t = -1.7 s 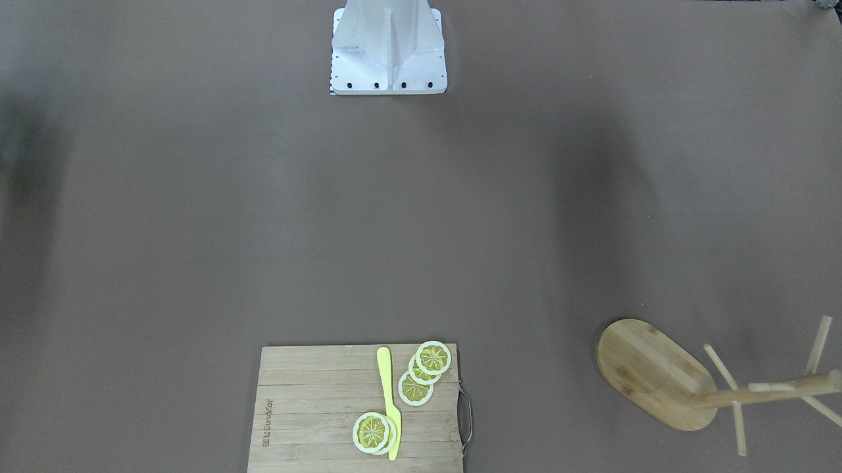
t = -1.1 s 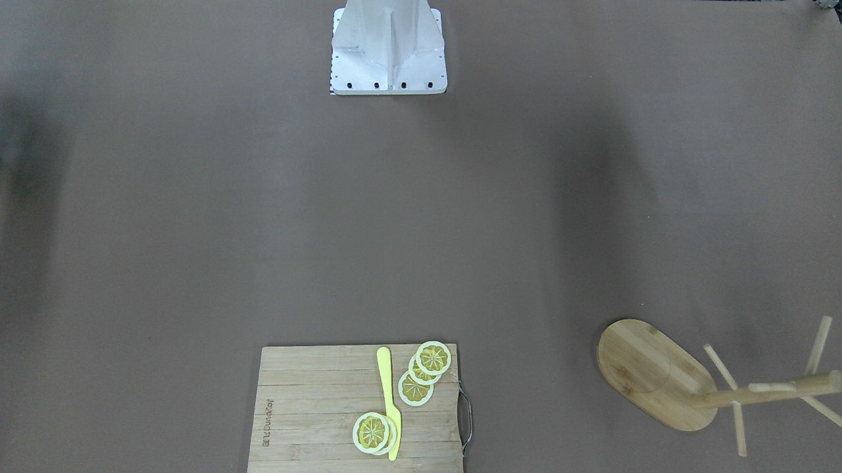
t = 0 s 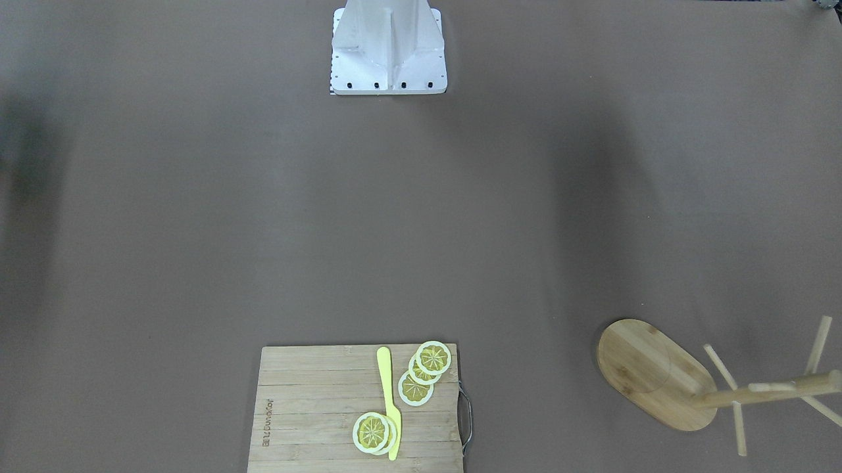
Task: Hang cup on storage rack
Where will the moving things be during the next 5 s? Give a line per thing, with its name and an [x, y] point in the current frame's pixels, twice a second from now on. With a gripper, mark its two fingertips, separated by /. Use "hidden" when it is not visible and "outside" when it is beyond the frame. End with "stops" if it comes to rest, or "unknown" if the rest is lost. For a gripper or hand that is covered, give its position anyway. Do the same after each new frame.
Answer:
blue mug: hidden hidden hidden hidden hidden hidden hidden hidden [1, 158] [66, 176] [151, 201]

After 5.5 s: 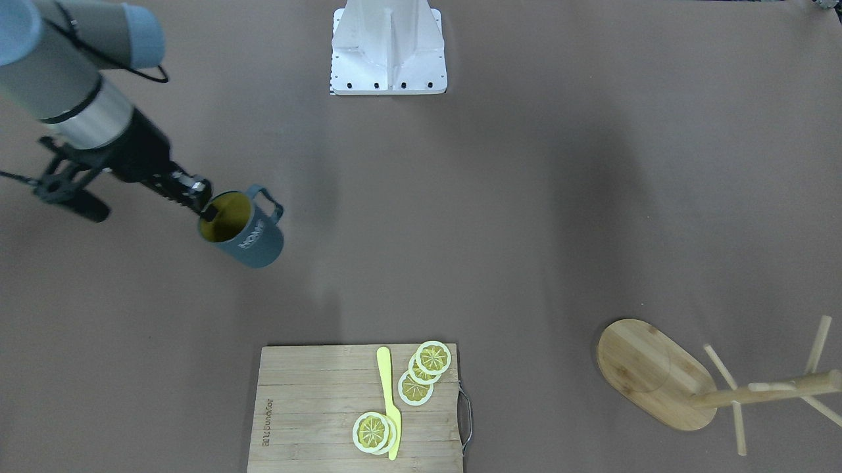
blue mug: [243, 227] [309, 206] [360, 194] [375, 206] [381, 213] stops
robot's left gripper: outside outside outside outside outside outside/[838, 211] [718, 186]/[664, 169] [532, 164]/[483, 143] [459, 188]/[419, 165] [429, 181]/[393, 158] [417, 193]/[384, 172]
robot's right gripper: [212, 217]/[211, 216] [310, 187]/[309, 186] [341, 179]/[339, 178] [358, 194]/[357, 193] [371, 200]/[357, 193] [347, 201]/[308, 181] [246, 213]/[205, 191] [176, 226]/[134, 207] [144, 235]/[99, 217] [128, 242]/[84, 223] [127, 243]/[83, 223]

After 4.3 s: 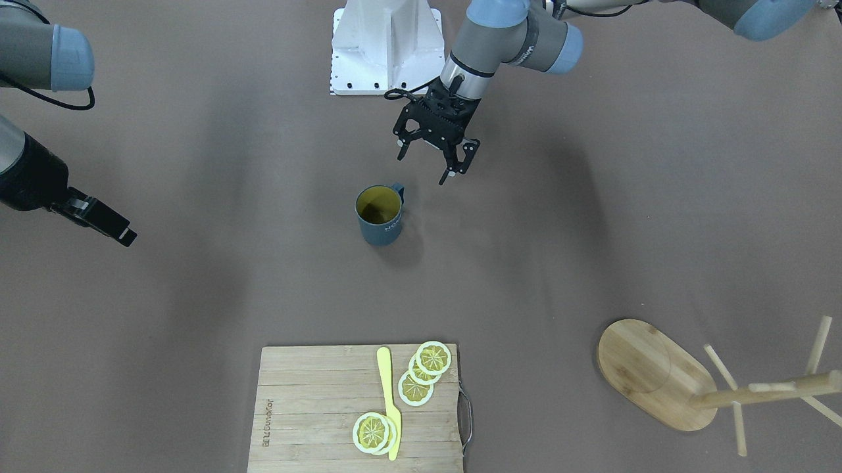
blue mug: [380, 214] [380, 214] [380, 214] [380, 214] [380, 214] [381, 216] [403, 229] [465, 263] [527, 298] [578, 332] [625, 365]
robot's left gripper: [439, 182]/[401, 159] [420, 188]/[385, 166] [415, 196]/[385, 177] [407, 197]/[385, 183] [404, 200]/[384, 186] [400, 200]/[390, 194] [399, 206]/[390, 200] [435, 222]/[424, 216] [515, 258]/[505, 256] [557, 309]/[551, 309] [591, 327]/[592, 327]
robot's right gripper: [132, 240]/[88, 221] [127, 243]/[83, 223] [127, 243]/[83, 223] [127, 243]/[83, 223] [127, 244]/[83, 224] [127, 247]/[84, 226] [127, 245]/[84, 225] [139, 242]/[93, 225] [144, 245]/[97, 229] [156, 246]/[107, 231] [165, 247]/[115, 233]

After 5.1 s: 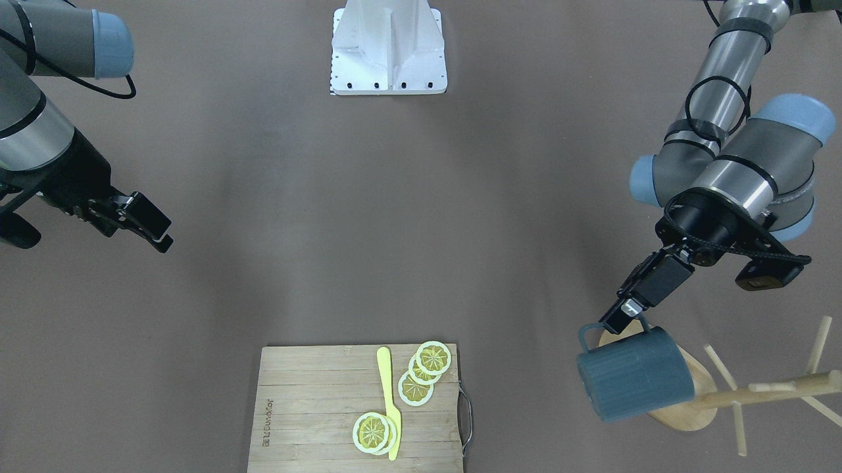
blue mug: [635, 373] [656, 371] [677, 369] [693, 370] [705, 376] [716, 382] [725, 386] [739, 390] [757, 393] stops
robot's left gripper: [602, 329]/[606, 330] [638, 330]/[648, 330] [655, 325]/[669, 326] [671, 327]/[686, 328] [681, 334]/[697, 336] [691, 343]/[707, 345] [700, 350]/[716, 352] [712, 355]/[729, 357] [729, 358]/[745, 360] stops
robot's right gripper: [167, 247]/[116, 233] [171, 248]/[121, 234] [175, 248]/[124, 235] [178, 249]/[126, 235] [183, 248]/[131, 235] [188, 247]/[136, 234] [195, 245]/[144, 232] [199, 244]/[148, 231] [205, 241]/[154, 228] stops

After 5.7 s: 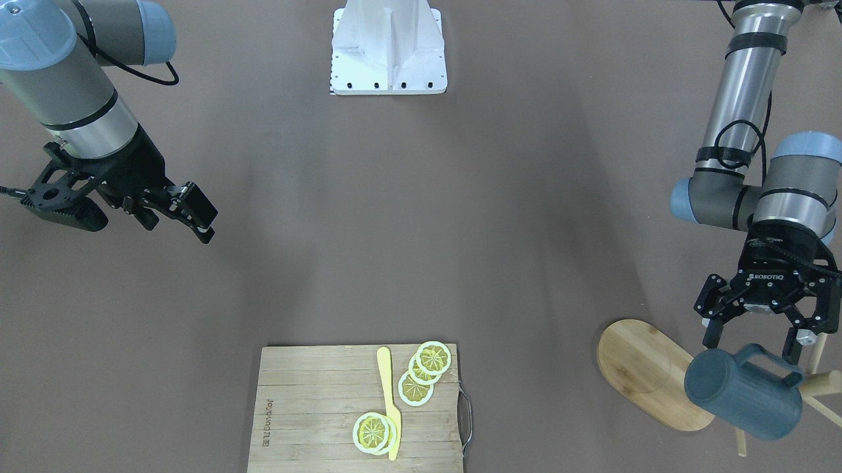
robot's left gripper: [710, 351]/[784, 363] [742, 352]/[825, 366] [815, 322]/outside outside outside outside outside outside outside outside outside
robot's right gripper: [208, 239]/[157, 227] [209, 239]/[158, 227] [212, 234]/[161, 222] [211, 229]/[160, 218] [208, 229]/[157, 218] [206, 229]/[156, 218] [190, 232]/[139, 220] [98, 229]/[45, 220] outside outside outside

